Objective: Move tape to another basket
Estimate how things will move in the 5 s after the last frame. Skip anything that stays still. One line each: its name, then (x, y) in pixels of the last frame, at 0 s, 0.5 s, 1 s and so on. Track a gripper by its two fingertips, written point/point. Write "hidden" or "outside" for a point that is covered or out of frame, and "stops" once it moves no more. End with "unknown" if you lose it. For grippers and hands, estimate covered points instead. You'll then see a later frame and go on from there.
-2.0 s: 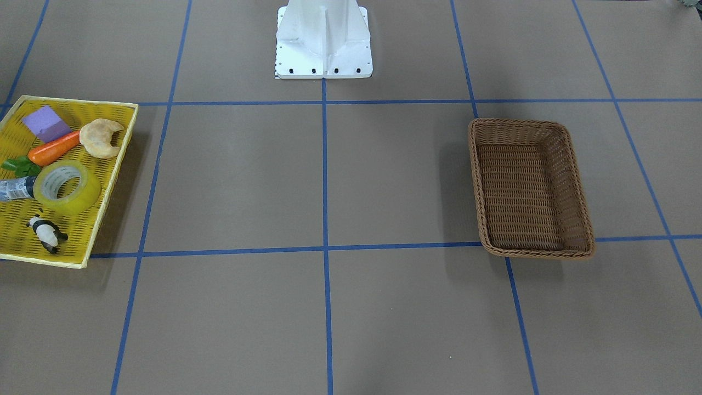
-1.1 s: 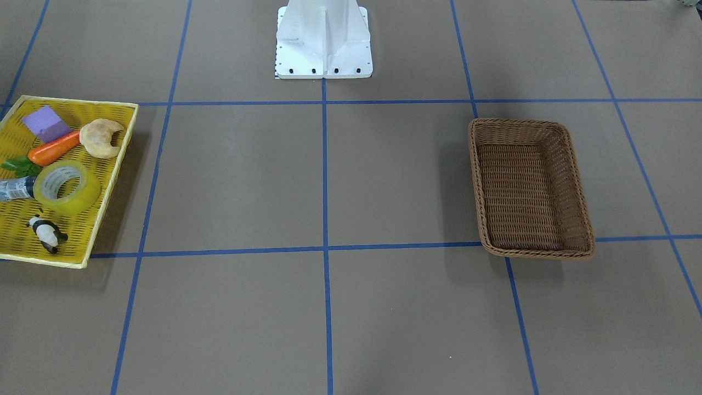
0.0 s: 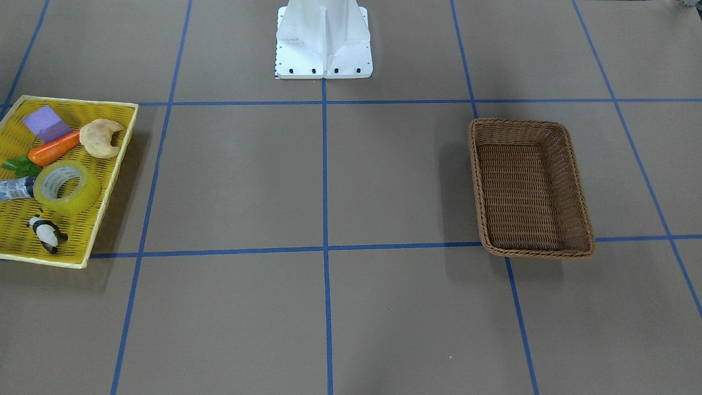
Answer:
yellow tape roll: (67, 188) (67, 188) (67, 188) (67, 188) (67, 188) (67, 188) (67, 188) (68, 188) (68, 189) (68, 185) (69, 172)
robot's right gripper: outside outside outside outside (17, 176)/outside (41, 176)/(2, 200) (56, 178)/(27, 199) (61, 193)/(39, 210) (62, 194)/(42, 210) (55, 189)/(47, 196) (56, 179)/(48, 185)

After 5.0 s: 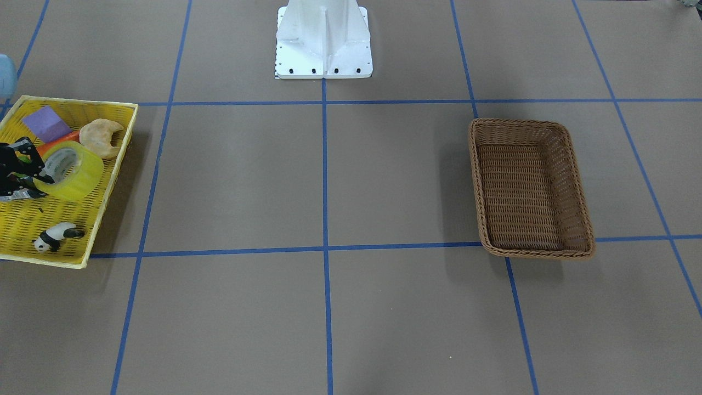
yellow tape roll: (69, 171) (120, 168) (188, 161) (262, 136) (296, 92) (331, 47) (339, 26) (341, 12) (345, 8) (348, 11) (349, 17)
robot's left gripper: outside outside outside outside/(692, 201) (586, 190)/(581, 185) (495, 129)/(488, 123) (450, 75)/(445, 51) (437, 54)/(448, 12) (405, 38)/outside (387, 29)/outside (377, 17)/outside
robot's right gripper: (56, 178)/(49, 185) (94, 177)/(86, 183) (172, 172)/(163, 177) (250, 143)/(243, 148) (296, 106)/(290, 111) (326, 63)/(322, 69) (337, 36)/(334, 44) (339, 18)/(337, 26) (344, 13)/(342, 22) (345, 17)/(343, 26) (345, 24)/(343, 33)

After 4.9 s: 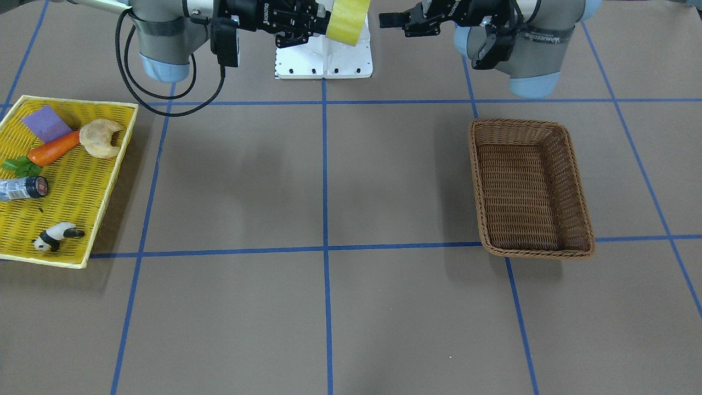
yellow tape roll: (349, 16) (349, 17) (350, 17) (352, 18) (357, 20) (362, 20) (361, 16) (364, 28) (367, 41) (440, 98) (503, 131)
robot's left gripper: (379, 20)/outside (371, 11)/outside (362, 6)/outside (357, 2)/outside outside outside outside outside (355, 23)/(355, 12) (417, 100)/(414, 90) (484, 138)/(475, 133)
robot's right gripper: (345, 23)/(343, 32) (345, 25)/(343, 33) (346, 25)/(343, 33) (347, 24)/(344, 32) (347, 22)/(344, 31) (348, 16)/(343, 32) (344, 2)/(334, 37) (328, 18)/(317, 55) (260, 105)/(243, 138) (167, 184)/(134, 209) (44, 239)/outside

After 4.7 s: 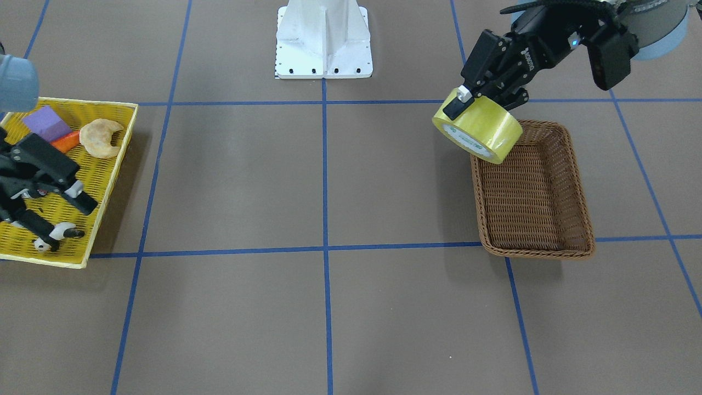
yellow tape roll: (477, 126) (528, 135) (561, 147) (547, 165) (533, 183) (533, 191) (526, 189) stops
robot's left gripper: (454, 125)/(448, 117) (510, 142)/(499, 140) (536, 148)/(524, 147) (517, 162)/(507, 163) (514, 180)/(504, 180) (515, 190)/(506, 190) (507, 186)/(498, 187) (519, 183)/(493, 184) (557, 176)/(516, 174) (676, 166)/(625, 163) outside
robot's right gripper: (106, 214)/(65, 234) outside outside outside (9, 193)/outside (14, 190)/outside (15, 188)/outside (17, 187)/outside (15, 185)/outside outside outside

